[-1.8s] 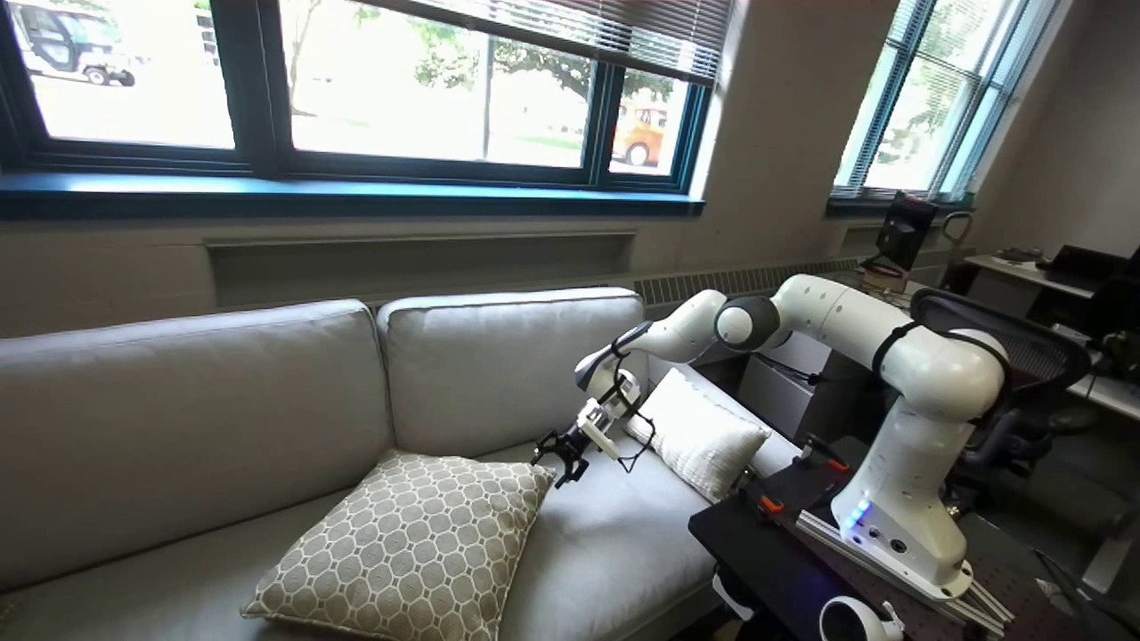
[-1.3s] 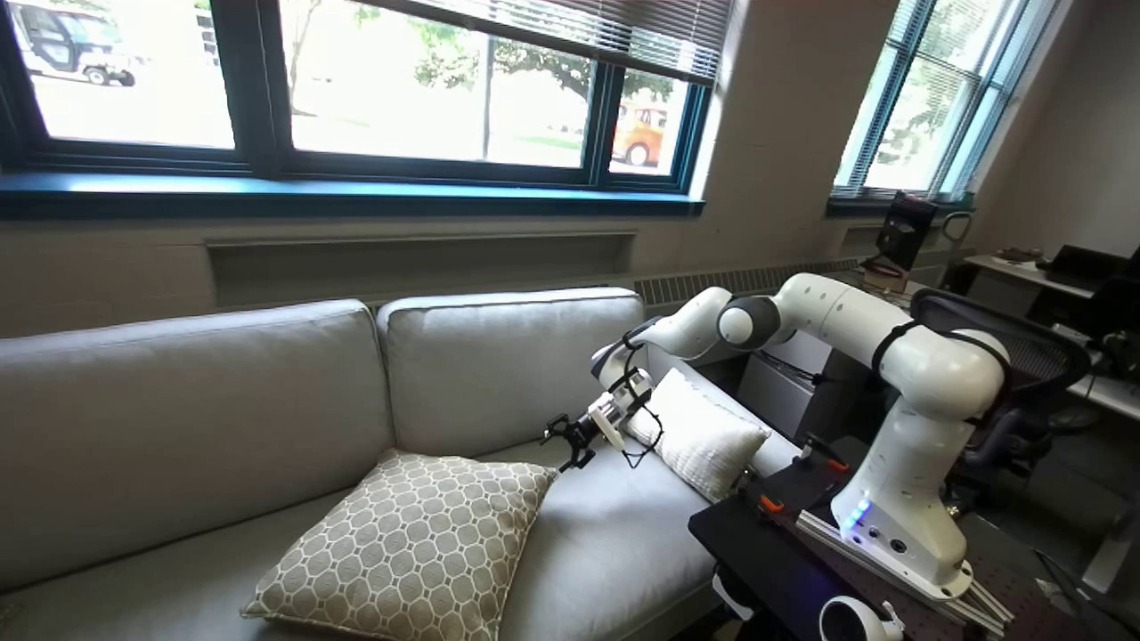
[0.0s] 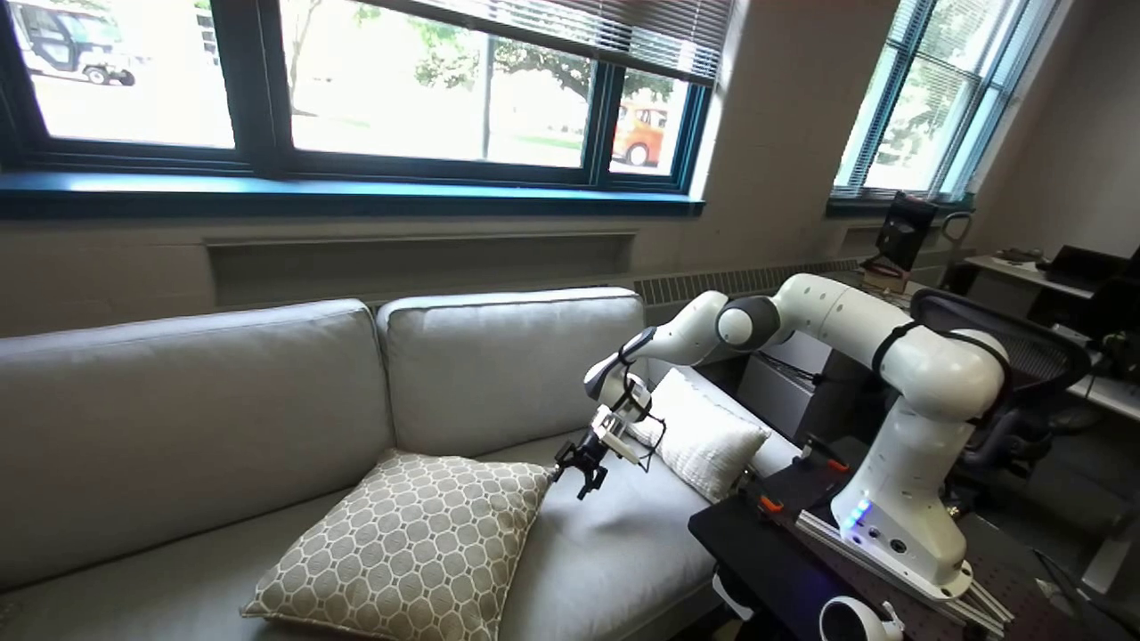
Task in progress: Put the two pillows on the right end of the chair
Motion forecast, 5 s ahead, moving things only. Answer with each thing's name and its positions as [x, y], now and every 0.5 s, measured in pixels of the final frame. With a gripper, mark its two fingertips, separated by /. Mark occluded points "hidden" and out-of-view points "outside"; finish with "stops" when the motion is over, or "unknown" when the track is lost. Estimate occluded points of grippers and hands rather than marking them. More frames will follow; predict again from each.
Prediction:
gripper: [580, 498]/[556, 483] [567, 503]/[544, 487] [557, 499]/[535, 482] [545, 500]/[531, 491] [537, 497]/[534, 496] [545, 490]/[543, 490] [574, 471]/[574, 471] [579, 462]/[573, 459] [566, 456]/[554, 450] [566, 453]/[554, 447] [565, 463]/[547, 455]

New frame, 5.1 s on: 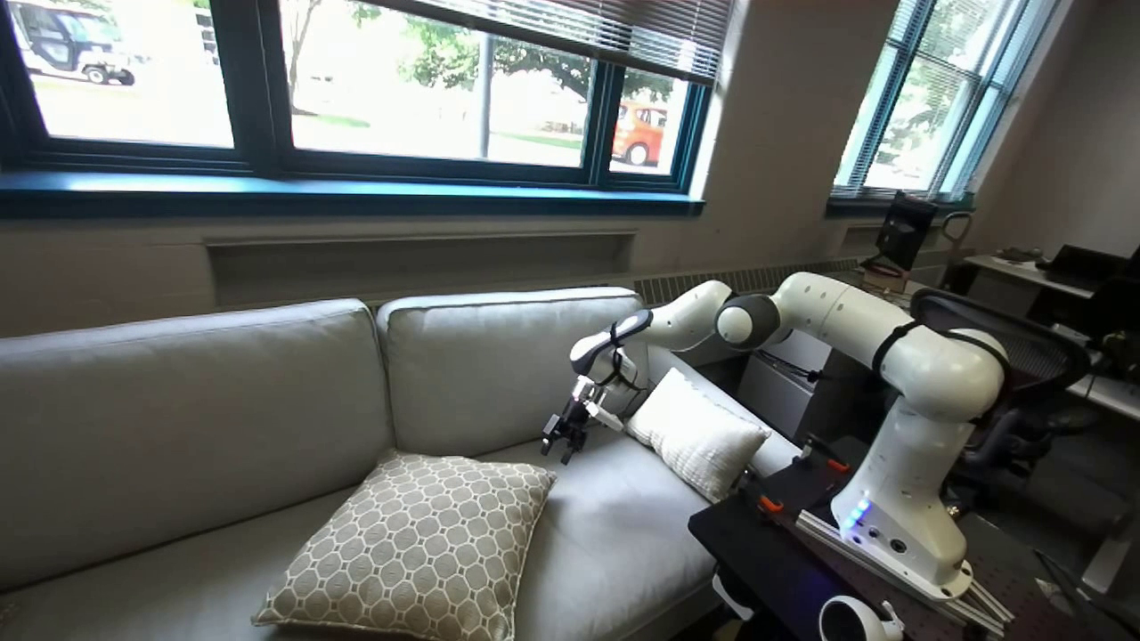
gripper: [563, 463]/[544, 456] [550, 474]/[527, 466] [556, 495]/[530, 491] [558, 505]/[531, 501] [545, 493]/[520, 481] [536, 478]/[516, 455] [539, 480]/[519, 457] [546, 490]/[524, 470] [545, 502]/[523, 483] [540, 515]/[528, 508] [534, 515]/[533, 514]

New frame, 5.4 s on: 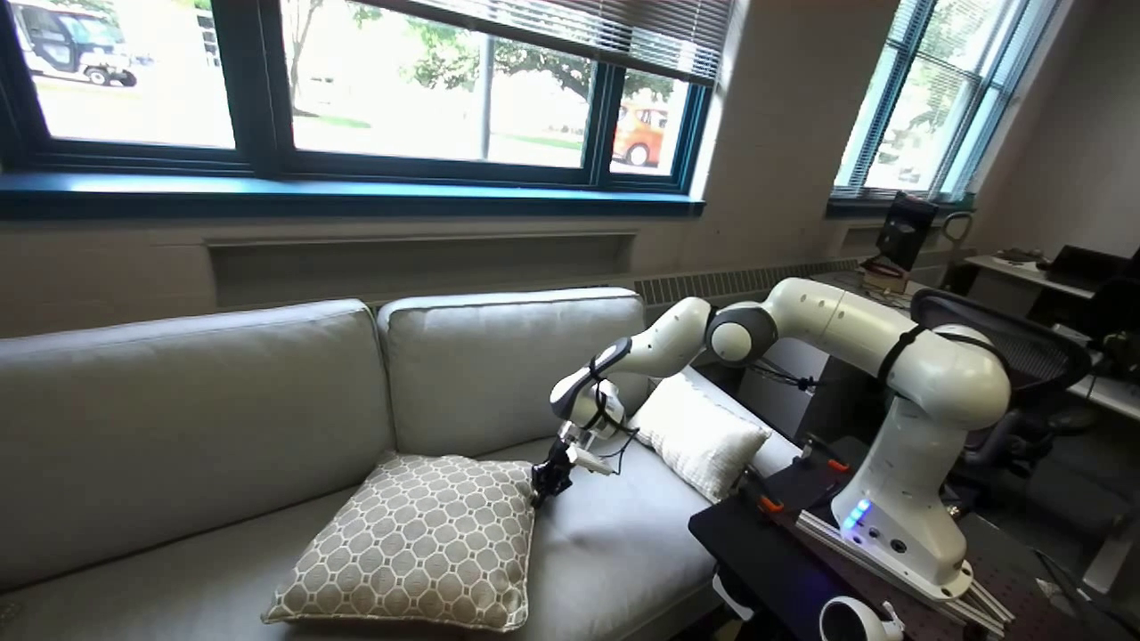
gripper: [536, 506]/[535, 506] [576, 466]/[575, 465] [596, 449]/[588, 442] [563, 462]/[549, 445] [541, 472]/[522, 457] [576, 461]/[554, 451] [573, 462]/[552, 449] [571, 465]/[550, 451] [574, 464]/[554, 450] [560, 467]/[540, 448] [553, 483]/[532, 462]

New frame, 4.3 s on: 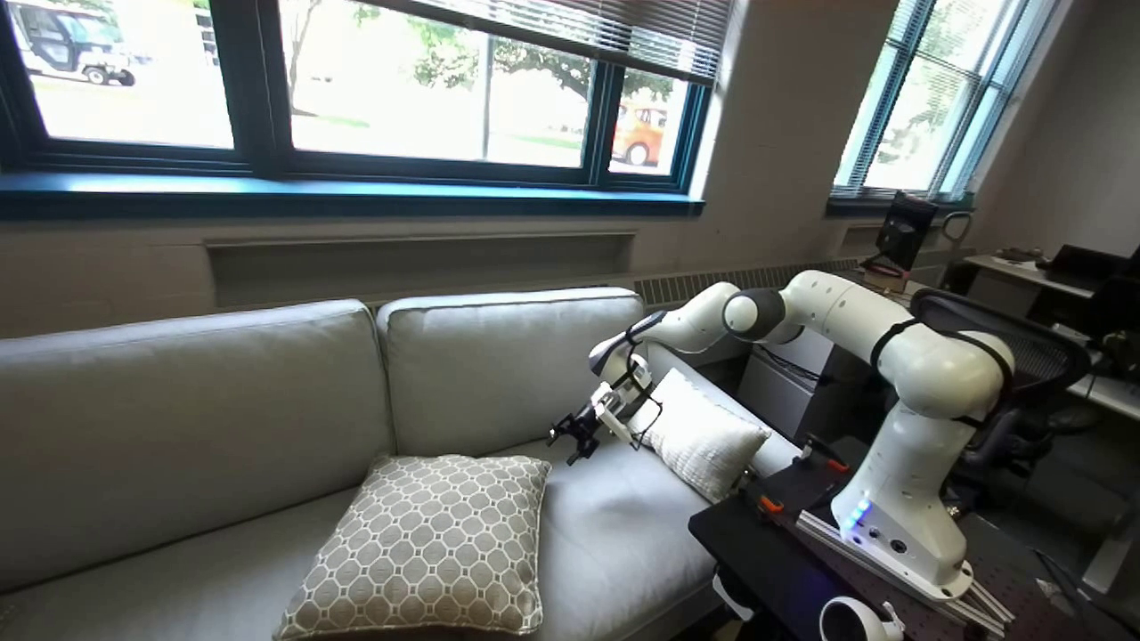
gripper: [568, 464]/[549, 447] [552, 478]/[532, 457] [551, 488]/[529, 466] [553, 495]/[527, 476] [539, 510]/[509, 495] [527, 517]/[497, 504] [519, 516]/[506, 510] [515, 511]/[513, 510] [522, 500]/[521, 500] [535, 497]/[533, 496] [533, 458]/[532, 458]

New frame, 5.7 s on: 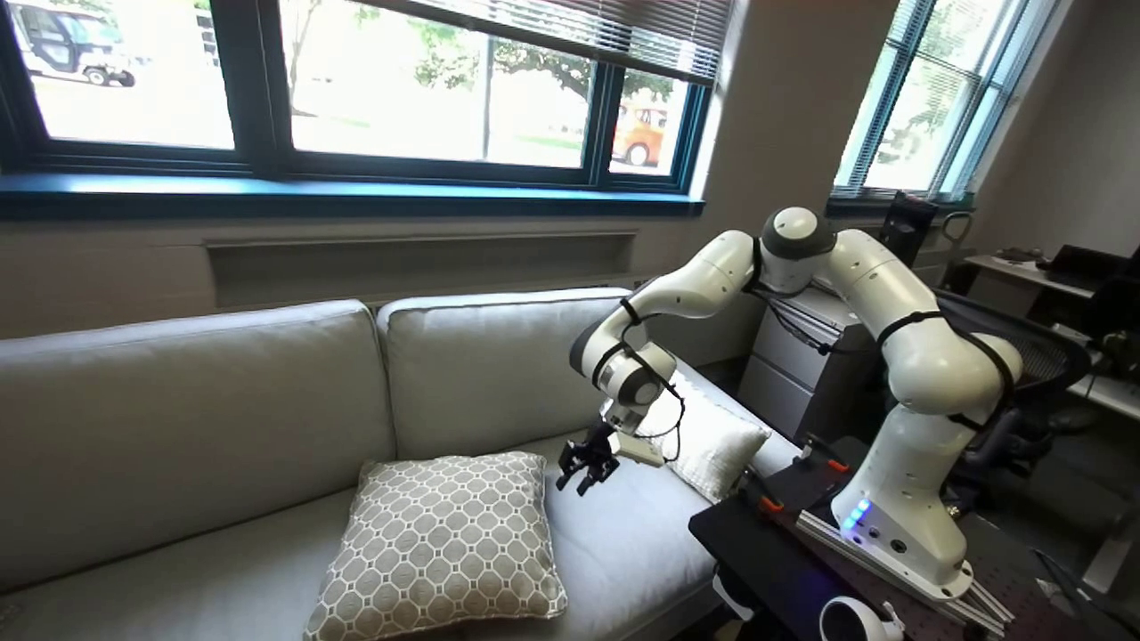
beige patterned pillow: [447, 543] [447, 543] [447, 543] [447, 543] [447, 543] [446, 544] [442, 547] [437, 551] [432, 559] [427, 575] [437, 576]
gripper: [579, 492]/[561, 488] [614, 559]/[586, 553] [595, 557]/[566, 545] [564, 528]/[536, 512] [561, 528]/[533, 513] [554, 529]/[530, 512] [529, 567]/[503, 553] [516, 569]/[501, 563] [508, 575]/[507, 575] [514, 599]/[514, 599] [538, 591]/[538, 591]

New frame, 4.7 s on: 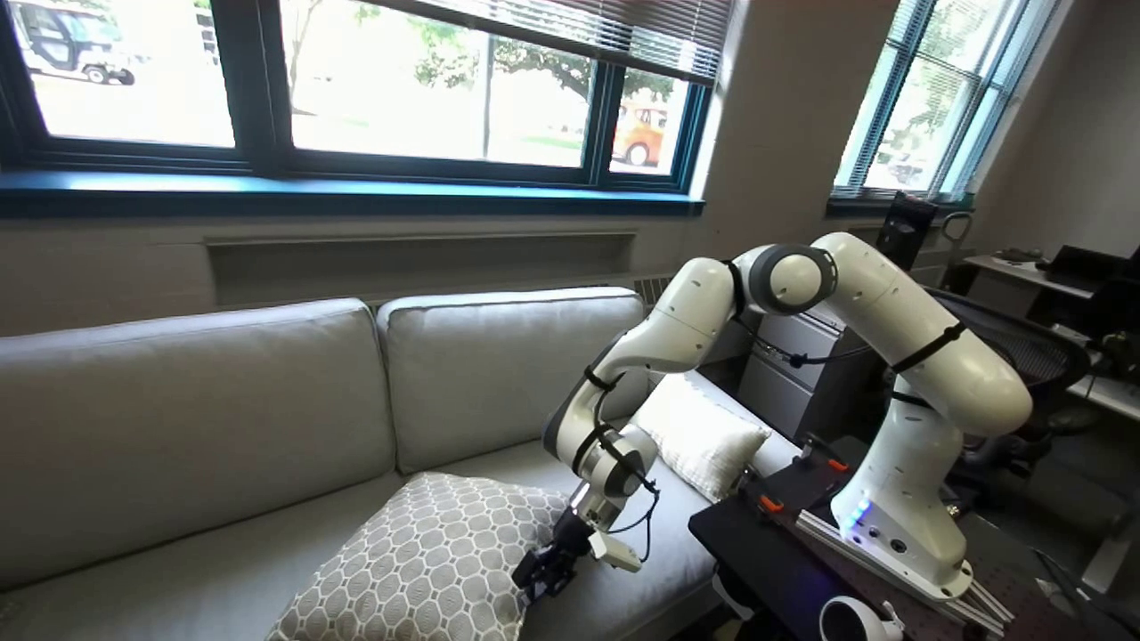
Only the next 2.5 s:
gripper: [526, 602]/[526, 602] [566, 586]/[566, 586] [630, 571]/[618, 568] [619, 541]/[597, 536] [600, 553]/[580, 557] [584, 559]/[569, 569]

